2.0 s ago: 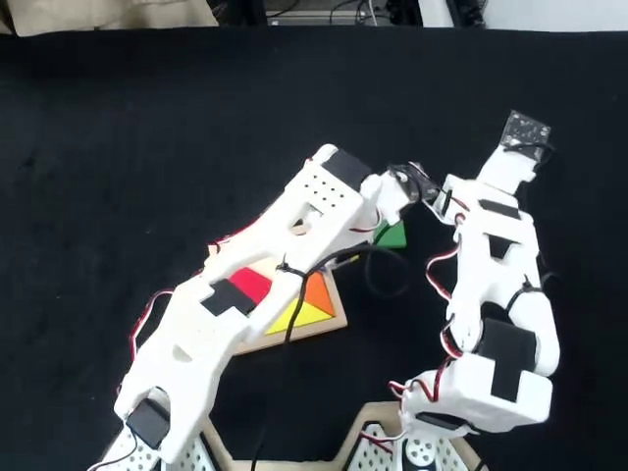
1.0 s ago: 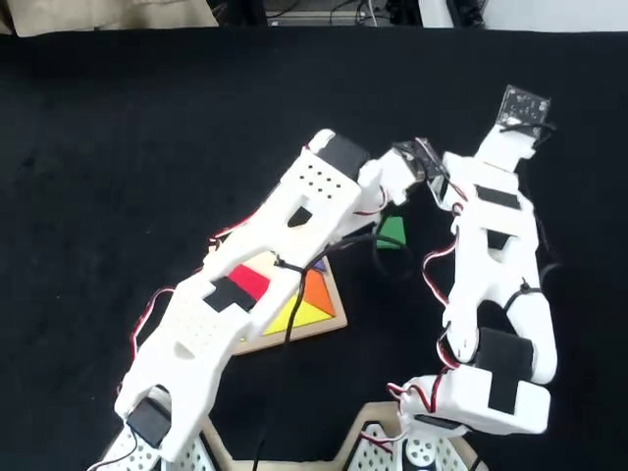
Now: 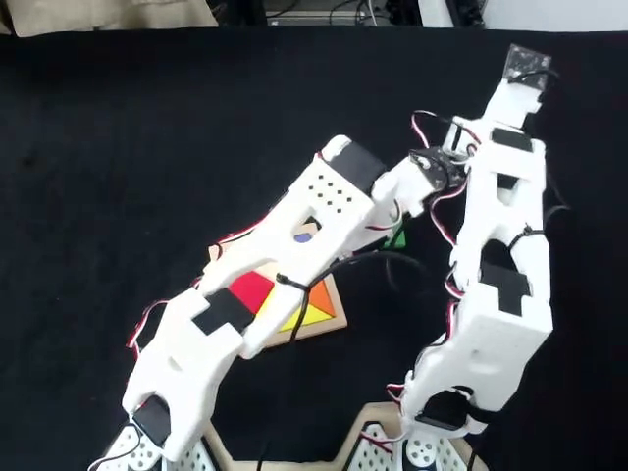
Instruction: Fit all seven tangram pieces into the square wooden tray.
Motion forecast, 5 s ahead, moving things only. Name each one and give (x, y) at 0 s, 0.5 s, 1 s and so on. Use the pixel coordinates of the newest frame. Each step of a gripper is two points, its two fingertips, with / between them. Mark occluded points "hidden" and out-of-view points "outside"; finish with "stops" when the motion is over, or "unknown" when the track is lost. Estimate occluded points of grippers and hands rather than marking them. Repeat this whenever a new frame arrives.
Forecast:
small tan triangle: hidden hidden hidden hidden hidden (372, 194) (372, 194) (372, 194) (372, 194) (378, 198) (377, 209)
left gripper: (310, 244)/(324, 245) (308, 247)/(321, 249) (306, 249)/(319, 252) (303, 252)/(316, 255) (285, 242)/(298, 245) (203, 238)/(215, 240) (151, 292)/(162, 289) (150, 301)/(161, 296) stops
right gripper: (465, 177)/(479, 182) (480, 196)/(493, 202) (495, 216)/(507, 223) (500, 224)/(513, 232) (496, 222)/(509, 229) (454, 209)/(471, 211) (404, 194)/(424, 193) (384, 189)/(406, 190) (374, 186)/(394, 186) (375, 186)/(394, 187) (378, 192)/(398, 195)

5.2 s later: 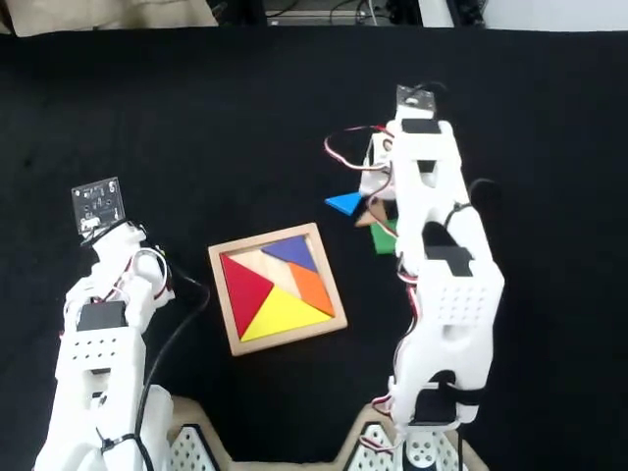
small tan triangle: (374, 215) (382, 219) hidden hidden hidden hidden (357, 227) (345, 253) (332, 278) (320, 304) hidden
right gripper: (377, 194)/(398, 198) (380, 205)/(403, 203) (379, 221)/(403, 210) (381, 222)/(402, 208) (385, 209)/(402, 197) (390, 194)/(403, 184) (356, 226)/(372, 215) (343, 249)/(354, 236) (331, 273)/(336, 258) (318, 296)/(318, 280) (309, 295)/(309, 278)

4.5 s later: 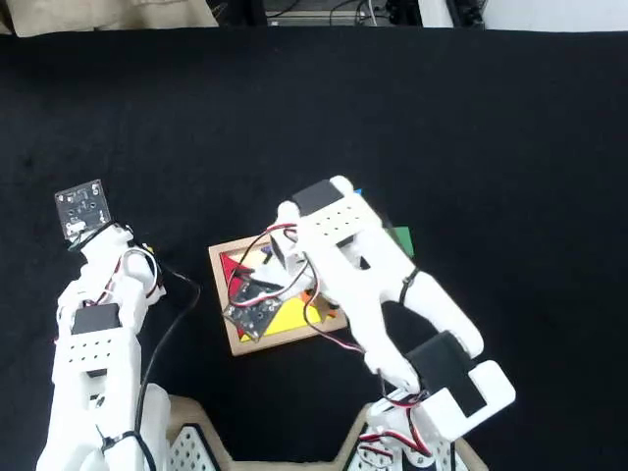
small tan triangle: (320, 304) hidden hidden (292, 293) (289, 290) (285, 287) hidden hidden hidden hidden (291, 283)
right gripper: (318, 296)/(318, 280) (309, 295)/(309, 278) (301, 292)/(301, 276) (296, 287)/(301, 271) (292, 289)/(298, 273) (287, 292)/(296, 276) (286, 297)/(296, 280) (287, 302)/(298, 287) (290, 287)/(302, 272) (290, 283)/(303, 269) (290, 279)/(304, 266)

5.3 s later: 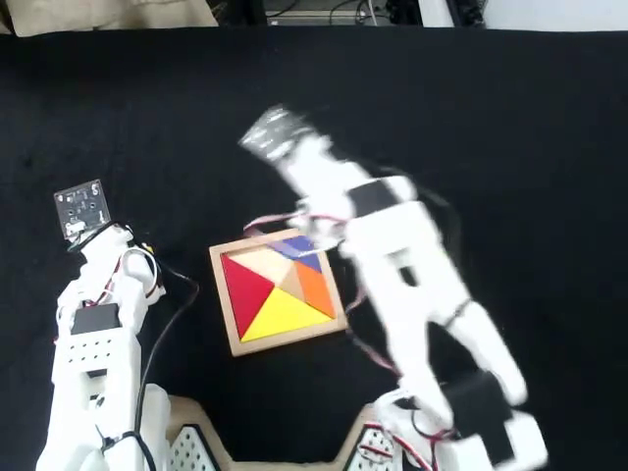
green square: hidden (394, 243) (394, 243) hidden hidden hidden hidden hidden hidden (268, 270) (269, 270)
right gripper: (341, 250)/(360, 235) (388, 240)/(417, 231) (378, 245)/(412, 241) (355, 236)/(385, 225) (287, 257)/(311, 237) (267, 274)/(289, 252) (267, 277)/(288, 254) (265, 282)/(286, 259) (268, 279)/(287, 257) (272, 271)/(290, 251) (274, 266)/(290, 249)

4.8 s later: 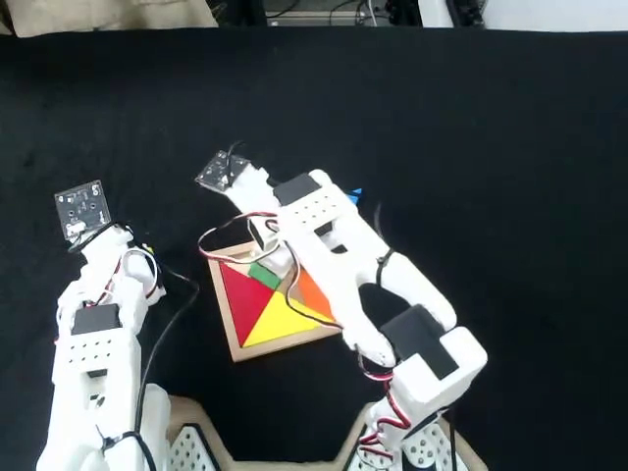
small blue triangle: (345, 202) (345, 202) (345, 202) (345, 202) (345, 202) (345, 202) (345, 202) (345, 201) (342, 194) (335, 177) hidden
right gripper: (274, 269)/(290, 250) (275, 262)/(289, 247) (263, 270)/(276, 255) (269, 263)/(282, 248) (335, 208)/(350, 192) (363, 214)/(365, 188) (358, 210)/(353, 185) (351, 211)/(344, 189) (347, 202)/(342, 185) (327, 197)/(324, 180) (273, 253)/(273, 236)

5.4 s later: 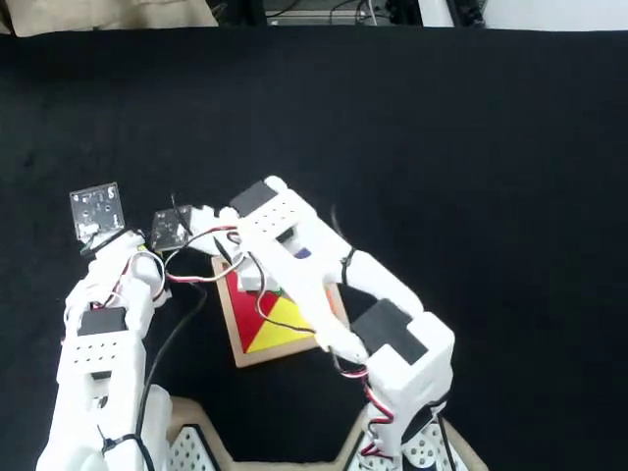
left gripper: (147, 297)/(158, 292) (147, 297)/(158, 292) (147, 297)/(158, 292) (147, 297)/(158, 292) (147, 288)/(158, 283) (157, 284)/(168, 282) (190, 300)/(201, 302) (221, 290)/(232, 293) (220, 272)/(231, 274) (211, 269)/(222, 271) (215, 265)/(226, 267)
right gripper: (250, 276)/(252, 259) (256, 261)/(259, 242) (262, 246)/(267, 226) (297, 213)/(307, 196) (390, 191)/(408, 182) (453, 245)/(474, 242) (439, 306)/(460, 303) (429, 313)/(449, 310) stops

